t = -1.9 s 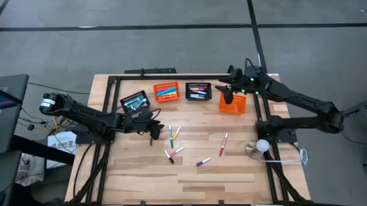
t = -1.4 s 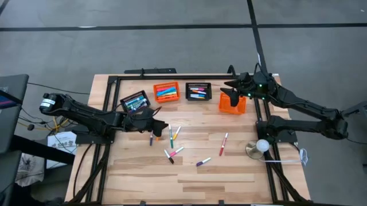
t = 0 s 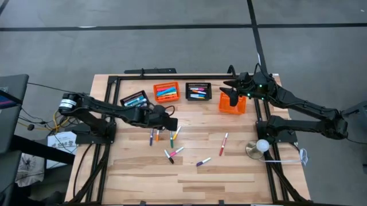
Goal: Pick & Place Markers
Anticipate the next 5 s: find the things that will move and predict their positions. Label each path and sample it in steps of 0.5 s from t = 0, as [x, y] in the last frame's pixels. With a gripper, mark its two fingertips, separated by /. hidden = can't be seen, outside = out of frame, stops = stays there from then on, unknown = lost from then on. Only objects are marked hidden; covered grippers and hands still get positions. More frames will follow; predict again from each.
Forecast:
orange marker: [158, 132] [158, 132] [158, 132] [158, 132] [158, 132] [158, 132] [160, 132] [160, 131] [159, 125] [158, 115] [178, 101]
robot's left gripper: [168, 123]/[174, 124] [161, 129]/[167, 129] [155, 133]/[161, 133] [155, 132]/[161, 133] [156, 133]/[162, 133] [156, 133]/[162, 133] [160, 133]/[162, 133] [161, 132]/[163, 132] [163, 127]/[164, 127] [174, 113]/[175, 113] [179, 101]/[179, 101]
robot's right gripper: [220, 88]/[223, 83] [220, 88]/[223, 83] [220, 88]/[223, 83] [220, 88]/[223, 83] [220, 88]/[223, 83] [220, 88]/[223, 83] [220, 88]/[223, 83] [220, 88]/[223, 83] [220, 88]/[223, 83] [219, 89]/[222, 84] [208, 97]/[210, 92]

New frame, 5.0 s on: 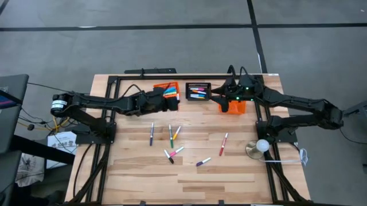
orange marker: [178, 101] [179, 99] [181, 97] [181, 97] [181, 97] [181, 96] [181, 96] [181, 96] [181, 96] [183, 92] [191, 88]
robot's left gripper: [179, 101]/[179, 101] [180, 96]/[181, 96] [181, 95]/[182, 95] [182, 96]/[183, 96] [182, 95]/[183, 95] [182, 95]/[183, 95] [182, 95]/[183, 95] [182, 95]/[183, 95] [182, 95]/[184, 96] [181, 95]/[186, 97] [177, 96]/[183, 98]
robot's right gripper: [208, 97]/[210, 92] [198, 98]/[199, 94] [188, 104]/[189, 98] [182, 104]/[183, 98] [180, 103]/[181, 97] [179, 102]/[179, 96] [179, 101]/[180, 97] [180, 99]/[180, 99] [180, 99]/[180, 99] [181, 96]/[181, 95] [188, 89]/[189, 88]

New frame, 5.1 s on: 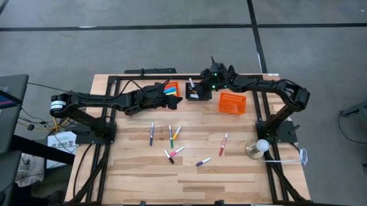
orange marker: [193, 87] [201, 83] [200, 87] [198, 91] stops
robot's left gripper: [177, 97]/[182, 98] [175, 95]/[181, 98] [175, 96]/[181, 102] [173, 101]/[177, 106] [160, 99]/[163, 104] [160, 101]/[164, 105] [161, 102]/[164, 106] [161, 103]/[164, 107] [162, 106]/[164, 111] [162, 108]/[165, 114] [163, 110]/[165, 116]
robot's right gripper: [191, 89]/[192, 88] [200, 85]/[200, 85] [199, 89]/[200, 88] [201, 94]/[201, 93] [200, 94]/[201, 92] [197, 91]/[199, 87] [189, 95]/[191, 91] [195, 111]/[196, 106] [200, 138]/[199, 132] [203, 156]/[201, 151] [205, 160]/[203, 156]

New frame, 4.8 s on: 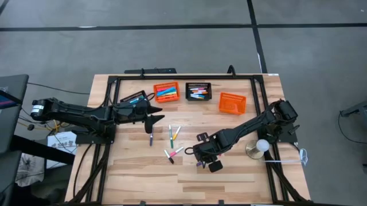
purple marker: [203, 162] hidden hidden hidden hidden [198, 149] [195, 144] [192, 130] [195, 102] [198, 90] [198, 90]
robot's right gripper: [204, 159]/[202, 154] [204, 165]/[202, 161] [204, 165]/[202, 161] [204, 162]/[203, 161] [202, 156]/[202, 155] [198, 151]/[198, 150] [196, 147]/[196, 146] [189, 133]/[189, 133] [193, 104]/[193, 104] [200, 85]/[200, 85] [198, 91]/[198, 90]

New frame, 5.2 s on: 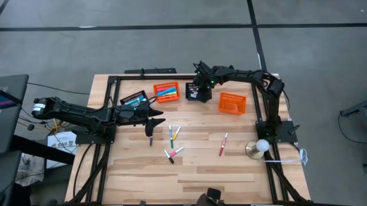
robot's left gripper: [164, 113]/[166, 119] [164, 113]/[166, 120] [164, 113]/[166, 120] [164, 114]/[166, 120] [164, 113]/[166, 119] [164, 113]/[166, 119] [166, 114]/[167, 120] [181, 121]/[183, 127] [185, 120]/[187, 125] [186, 119]/[189, 122] [184, 115]/[189, 119]
robot's right gripper: [198, 93]/[198, 92] [198, 93]/[198, 92] [197, 95]/[198, 91] [191, 93]/[192, 88] [202, 93]/[203, 89] [219, 92]/[222, 88] [233, 91]/[235, 88] [236, 94]/[238, 91] stops

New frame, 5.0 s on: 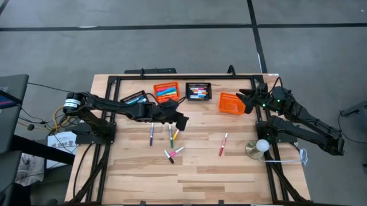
robot's left gripper: [184, 115]/[189, 119] [181, 126]/[187, 128] [181, 129]/[187, 132] [178, 129]/[184, 132] [176, 132]/[182, 135] [176, 133]/[182, 136] [176, 133]/[182, 136] [176, 132]/[181, 136] [176, 131]/[181, 136] [177, 128]/[179, 132] [179, 128]/[179, 129]

